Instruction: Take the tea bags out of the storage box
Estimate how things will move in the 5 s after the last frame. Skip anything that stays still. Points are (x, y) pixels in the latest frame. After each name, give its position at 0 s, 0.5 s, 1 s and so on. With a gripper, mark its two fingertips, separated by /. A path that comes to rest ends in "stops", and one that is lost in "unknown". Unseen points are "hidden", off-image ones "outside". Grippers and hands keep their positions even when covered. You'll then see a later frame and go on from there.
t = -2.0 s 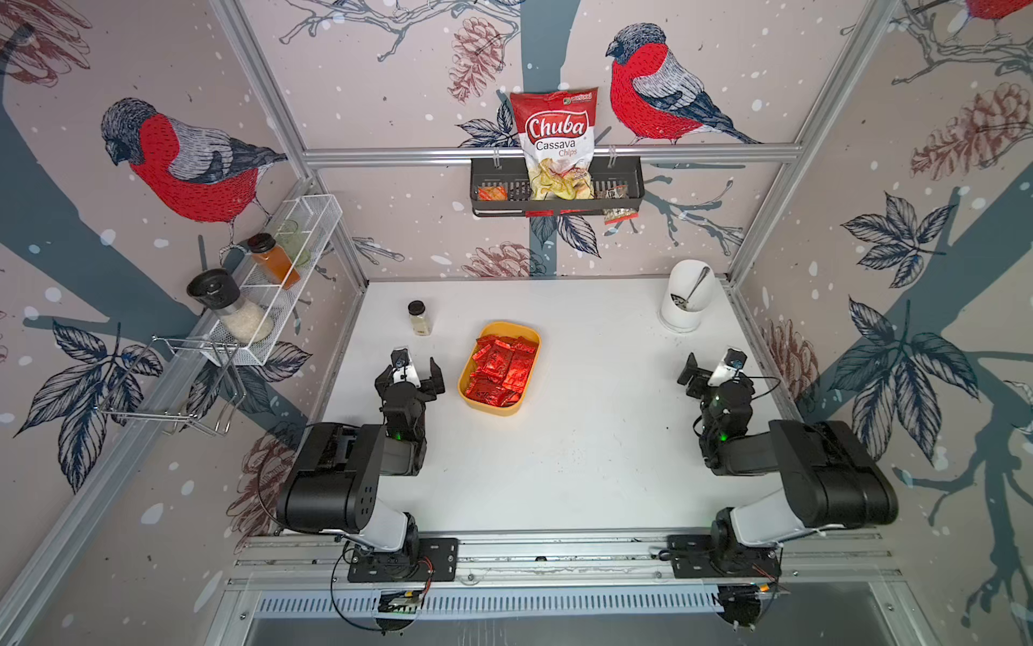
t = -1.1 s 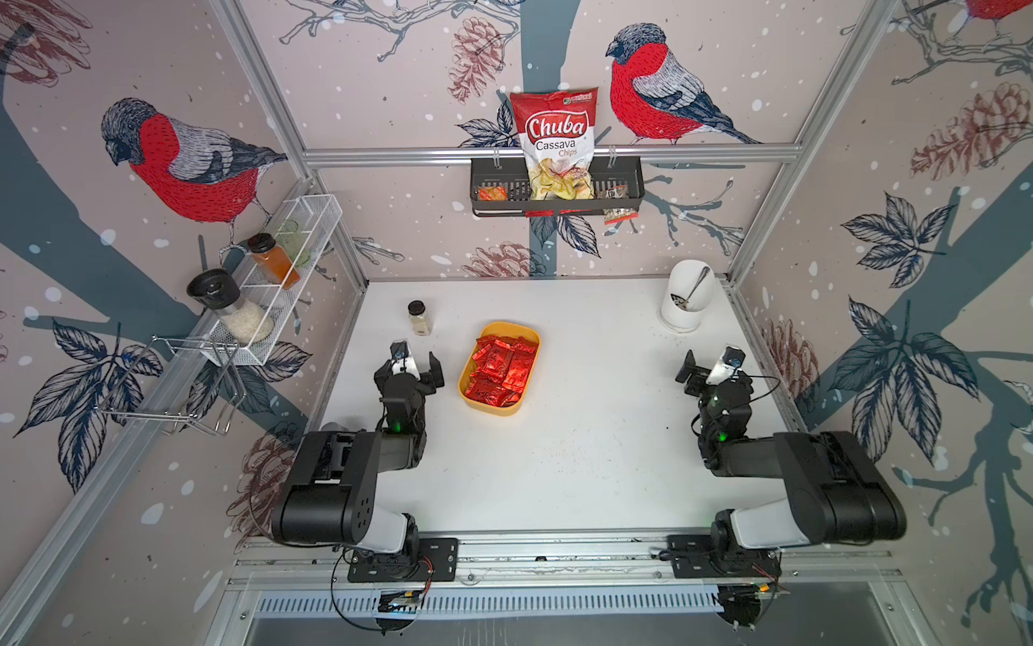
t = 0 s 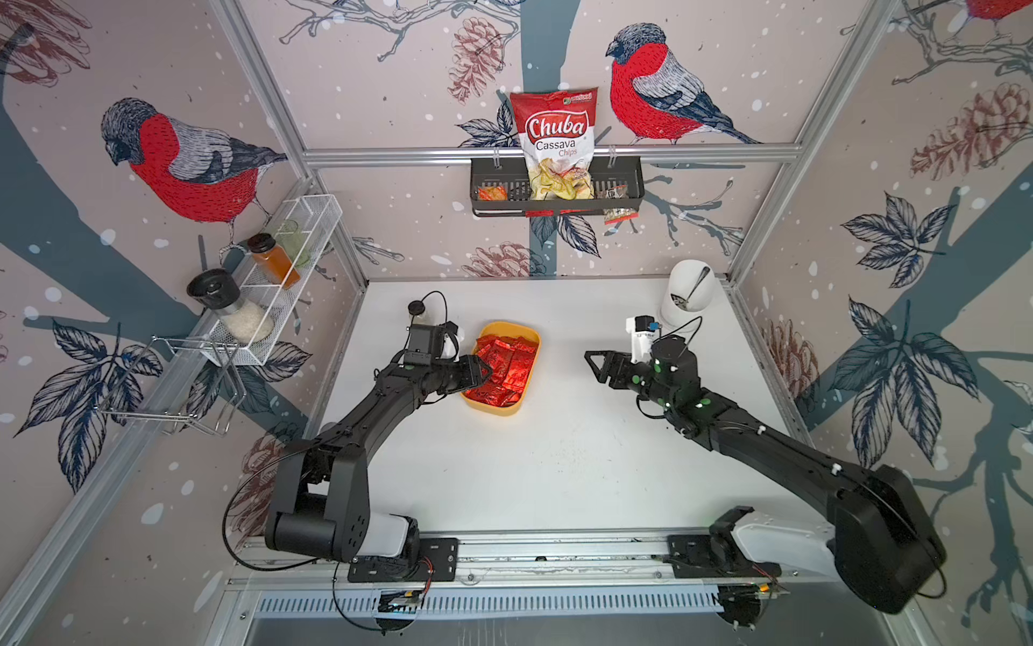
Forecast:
red tea bag: (494, 362) (494, 362) (494, 362) (496, 356) (502, 343) (557, 339) (619, 330) (643, 330) (641, 341) stops
robot's left gripper: (474, 376)/(491, 371) (479, 383)/(493, 377) (484, 378)/(492, 373) (489, 373)/(490, 372) (490, 359)/(490, 359) (546, 360)/(546, 359) (616, 345)/(616, 345) (642, 345)/(643, 344) (637, 357)/(646, 344) (623, 359)/(636, 345) (525, 355)/(541, 348)
robot's right gripper: (587, 354)/(608, 356) (576, 357)/(596, 358) (577, 357)/(596, 359) (577, 358)/(596, 360) (578, 356)/(596, 358) (637, 328)/(654, 336) (662, 340)/(679, 349) (666, 348)/(684, 358) (668, 352)/(687, 364) (661, 353)/(678, 366) (599, 347)/(615, 356)

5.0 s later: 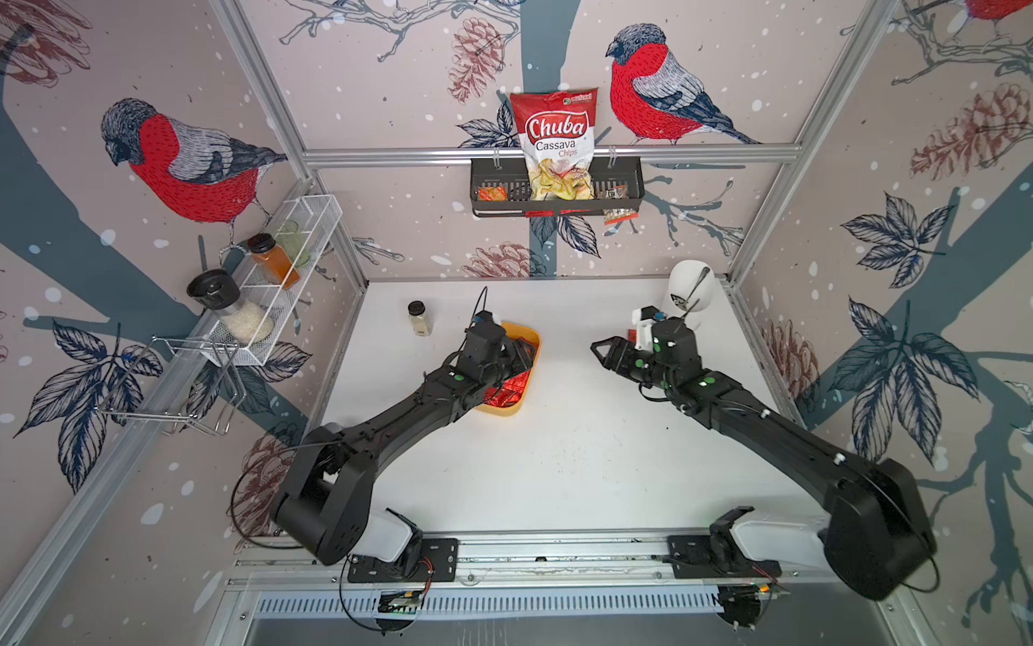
red tea bag: (518, 363) (518, 363) (518, 363) (518, 363) (522, 361) (523, 345) (589, 347) (609, 343) stops
robot's left gripper: (518, 356)/(534, 349) (491, 372)/(504, 367) (498, 369)/(512, 366) (506, 366)/(514, 364) (516, 363)/(517, 362) (513, 341)/(514, 341) (588, 345)/(589, 345) (607, 336)/(608, 336) (609, 341)/(610, 341) (600, 336)/(615, 331) (555, 318)/(572, 315)
robot's right gripper: (592, 346)/(609, 354) (536, 352)/(552, 355) (553, 362)/(570, 366) (555, 362)/(572, 366) (557, 363)/(573, 366) (568, 352)/(584, 356) (636, 342)/(652, 349) (651, 355)/(666, 364) (649, 360)/(665, 368) (648, 359)/(664, 367) (594, 350)/(611, 356)

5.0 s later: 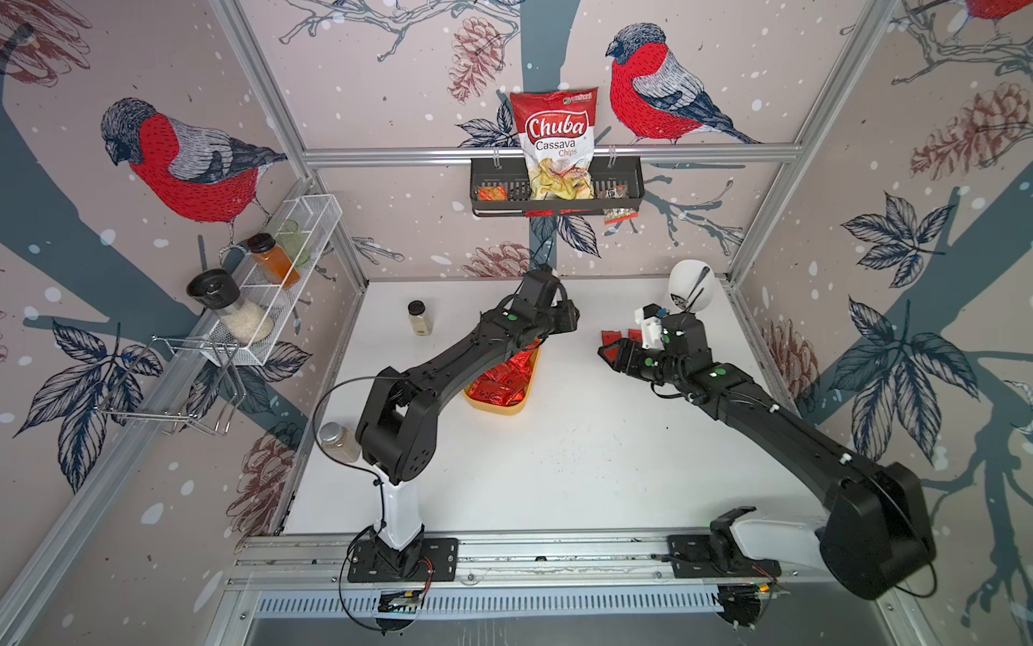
red tea bag: (523, 352) (523, 352) (523, 352) (523, 352) (520, 346) (525, 326) (574, 336) (589, 342) (586, 346) hidden hidden
robot's left gripper: (562, 316)/(578, 314) (506, 337)/(521, 337) (502, 349)/(517, 351) (506, 349)/(512, 349) (508, 344)/(509, 344) (521, 324)/(522, 324) (580, 337)/(581, 337) (588, 342)/(589, 342) (574, 335)/(585, 333) (520, 330)/(532, 328) (463, 373)/(474, 367)
robot's right gripper: (599, 351)/(616, 357) (554, 354)/(571, 357) (561, 363)/(579, 366) (561, 363)/(579, 366) (562, 362)/(580, 365) (582, 349)/(599, 353) (620, 347)/(637, 353) (629, 352)/(646, 359) (627, 353)/(644, 359) (576, 347)/(595, 350) (502, 353)/(519, 350)

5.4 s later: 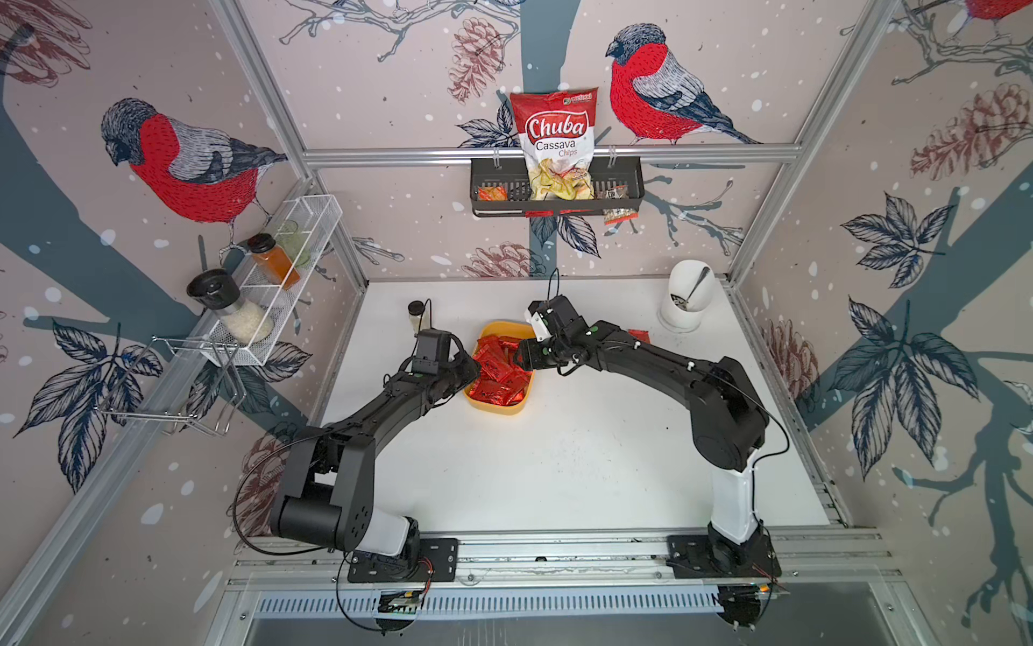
red tea bag: (496, 363) (496, 361) (496, 359) (497, 359) (497, 359) (497, 359) (497, 359) (497, 359) (507, 348) (562, 353) (633, 377)
robot's left gripper: (469, 372)/(479, 365) (479, 373)/(487, 366) (483, 362)/(484, 362) (483, 358)/(491, 352) (487, 367)/(495, 361) (486, 371)/(498, 364) (486, 374)/(498, 366) (491, 368)/(492, 367) (494, 344)/(494, 344) (555, 355)/(556, 354) (630, 375)/(631, 375)
robot's right gripper: (513, 359)/(531, 357) (532, 358)/(549, 357) (544, 357)/(561, 357) (548, 357)/(566, 357) (548, 357)/(565, 357) (545, 357)/(563, 357) (541, 356)/(558, 356) (520, 355)/(537, 355) (529, 347)/(546, 347) (606, 321)/(624, 325) (654, 337)/(674, 344)

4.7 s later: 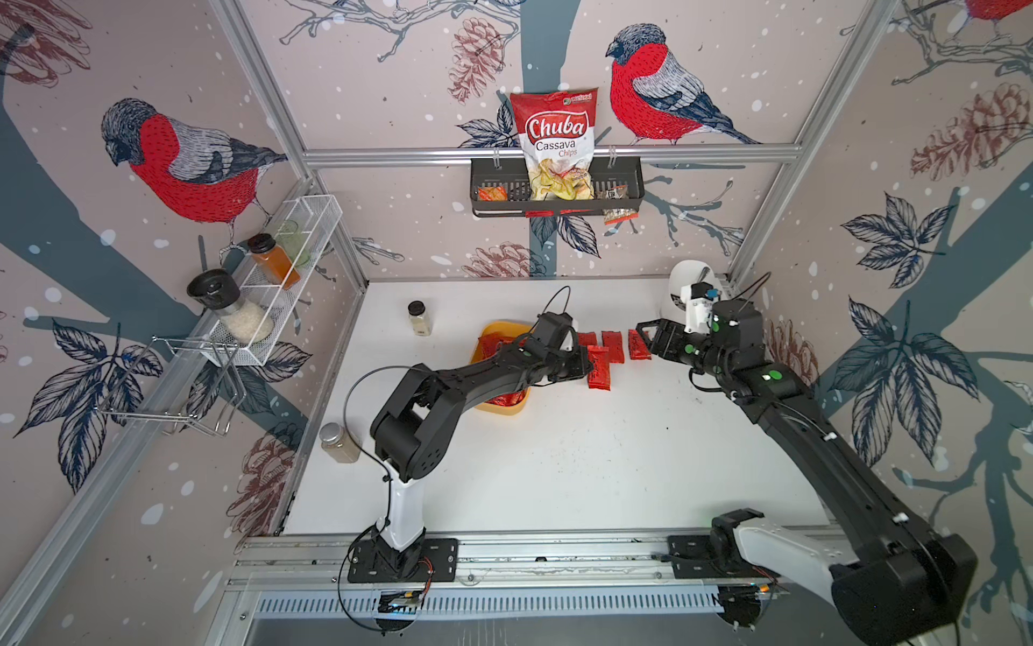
red tea bag: (599, 368) (642, 381) (647, 388) (647, 388) (647, 388) (647, 388) hidden hidden (647, 388) stops
red tea bag: hidden hidden hidden hidden hidden (486, 384) (484, 382) (487, 376) (516, 365) (600, 382) (620, 389)
robot's left gripper: (592, 367)/(593, 367) (637, 388)/(638, 388) (637, 386)/(649, 383) (598, 370)/(611, 368) (491, 367)/(502, 360) (448, 384)/(459, 376) (452, 390)/(463, 381) (453, 392)/(464, 383) (464, 374)/(475, 366) (502, 376)/(514, 370) (509, 375)/(521, 370)
robot's right gripper: (637, 327)/(657, 332) (654, 341)/(673, 348) (650, 348)/(669, 355) (627, 333)/(645, 340) (552, 331)/(569, 333) (490, 371)/(503, 367) (491, 396)/(500, 392) (493, 392)/(493, 392) (510, 370)/(512, 370) (612, 379)/(613, 379) (632, 388)/(633, 388)

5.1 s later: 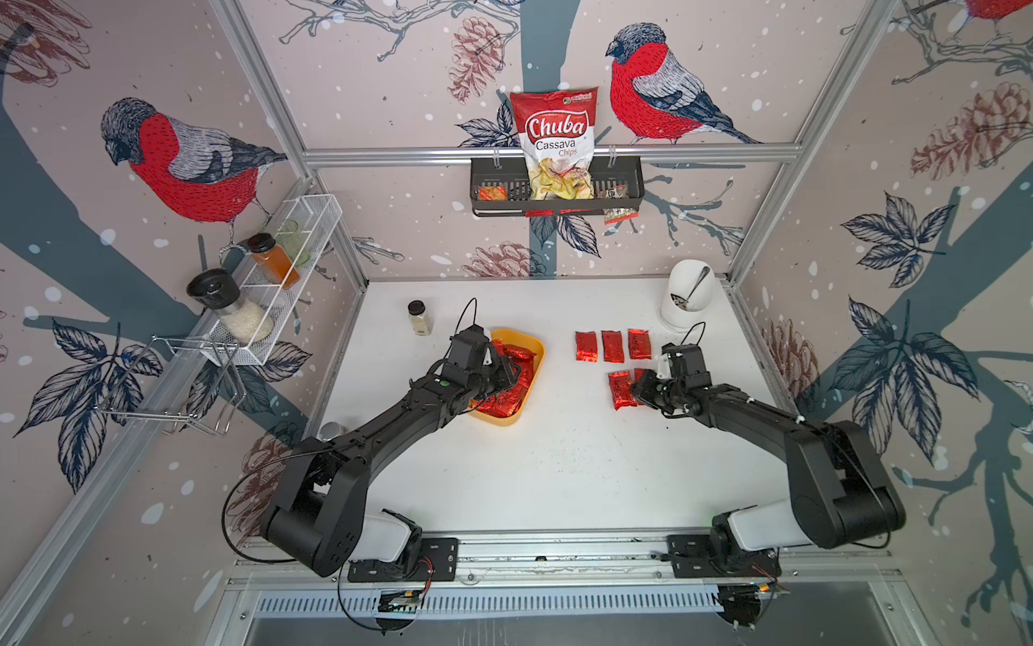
red tea bag: (496, 359) (496, 359) (497, 359) (498, 359) (515, 359) (536, 360) (561, 369) (591, 391) stops
robot's left gripper: (507, 375)/(520, 369) (485, 369)/(498, 363) (479, 371)/(492, 366) (484, 369)/(492, 366) (490, 365)/(491, 365) (498, 345)/(499, 345) (566, 381)/(567, 381) (584, 391)/(584, 391) (572, 370)/(583, 369) (502, 364)/(513, 360) (495, 355)/(506, 348)
robot's right gripper: (631, 389)/(632, 389) (624, 375)/(638, 383) (566, 353)/(584, 356) (552, 356)/(570, 358) (558, 355)/(576, 357) (577, 350)/(596, 353) (609, 354)/(628, 358) (618, 360)/(637, 365) (609, 356)/(628, 360) (560, 357)/(579, 358) (551, 361)/(569, 362)

